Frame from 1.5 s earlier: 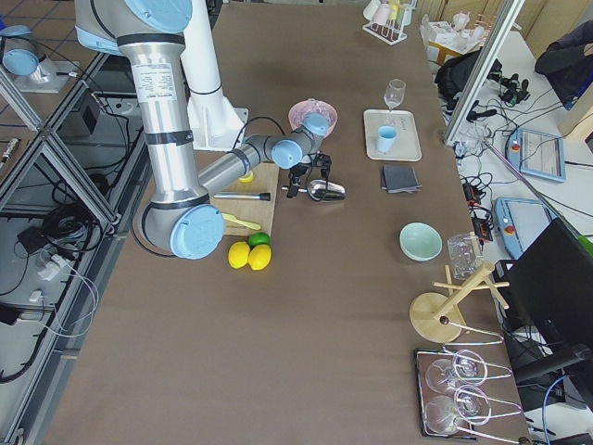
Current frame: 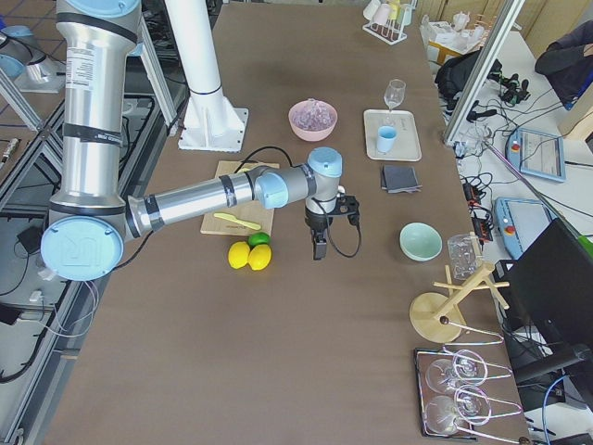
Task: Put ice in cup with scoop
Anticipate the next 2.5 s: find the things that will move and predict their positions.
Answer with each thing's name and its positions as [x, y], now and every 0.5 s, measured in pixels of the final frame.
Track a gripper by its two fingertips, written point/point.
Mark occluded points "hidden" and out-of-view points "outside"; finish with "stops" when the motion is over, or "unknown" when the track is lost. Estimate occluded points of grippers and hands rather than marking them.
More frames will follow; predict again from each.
robot's right gripper: [313, 234]/[317, 257] [315, 282]/[318, 313] [311, 295]/[313, 328] [310, 299]/[311, 332] stops

